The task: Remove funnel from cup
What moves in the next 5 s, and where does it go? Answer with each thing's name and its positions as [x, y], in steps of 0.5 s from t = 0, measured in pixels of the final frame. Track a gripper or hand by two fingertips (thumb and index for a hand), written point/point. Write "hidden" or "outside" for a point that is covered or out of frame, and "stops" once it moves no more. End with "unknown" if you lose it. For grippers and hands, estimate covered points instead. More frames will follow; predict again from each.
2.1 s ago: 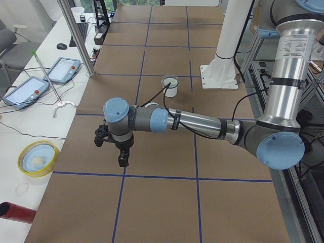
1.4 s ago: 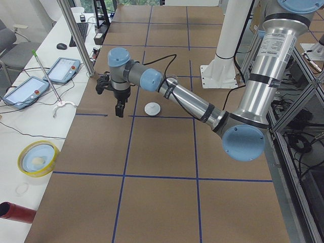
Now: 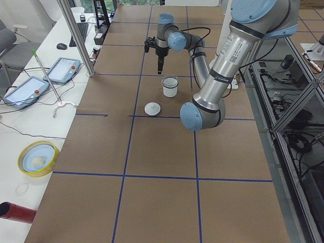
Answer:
clear glass funnel: [170, 82] [170, 82] [170, 82] [170, 82] [170, 81] [165, 77] [154, 68] [144, 63] [134, 74] [125, 85] [122, 90]
robot's left gripper: [159, 74]/[160, 65] [166, 77]/[165, 68] [166, 80]/[166, 73] [169, 80]/[169, 74] [170, 77]/[170, 76] [171, 72]/[171, 71] [161, 60]/[161, 60] [138, 56]/[138, 56] [117, 67]/[117, 67] [116, 81]/[116, 80] [120, 85]/[120, 85]

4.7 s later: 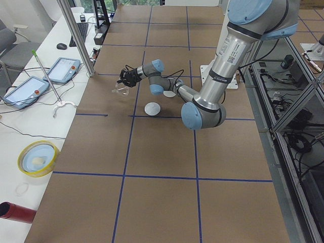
robot's left gripper: [118, 83]/[118, 82] [121, 86]/[121, 86] [124, 89]/[122, 85] [127, 90]/[123, 78] [136, 91]/[133, 79] [143, 96]/[143, 85] [146, 105]/[147, 95] [146, 109]/[147, 100] [149, 109]/[150, 101] [152, 111]/[153, 104] [153, 109]/[154, 103]

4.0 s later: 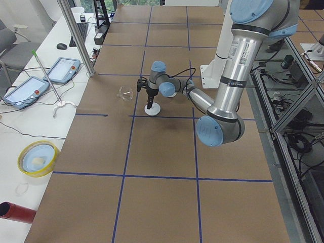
human hand on the left: outside outside outside outside outside outside outside [33, 13]/[31, 16] [31, 22]/[29, 25] [29, 31]/[26, 34] [22, 38]/[20, 41]

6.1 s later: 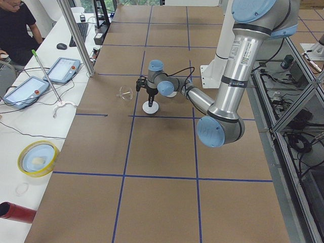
round white lid: [150, 107] [147, 101] [152, 92] [159, 84] [165, 79] [167, 79] [168, 79] stops
human hand on the left: [7, 53]/[5, 55] [27, 46]/[27, 49] [36, 43]/[37, 46] [39, 43]/[39, 46] stops
human hand on the right: outside [32, 42]/[36, 45] [33, 42]/[36, 45] [33, 41]/[36, 44] [34, 41]/[37, 43] [35, 41]/[38, 43] [36, 41]/[40, 43] stops
robot's left gripper: [151, 107]/[151, 103] [147, 101]/[148, 97] [150, 89]/[150, 85] [160, 80]/[159, 76] [167, 77]/[166, 74] [171, 77]/[170, 74] stops

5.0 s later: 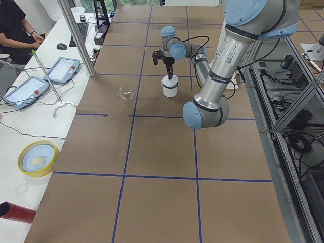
robot's left gripper: [170, 80]/[170, 76] [170, 80]/[169, 77] [170, 80]/[169, 77] [170, 80]/[169, 77] [170, 80]/[169, 77] [170, 81]/[169, 75] [170, 81]/[168, 73] [165, 78]/[164, 68] [149, 81]/[150, 70] [126, 103]/[132, 92] [124, 141]/[130, 127]

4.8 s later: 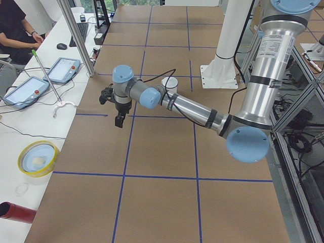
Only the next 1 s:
robot's left gripper: [121, 127]/[127, 114] [131, 163]/[137, 147] [137, 177]/[142, 159]

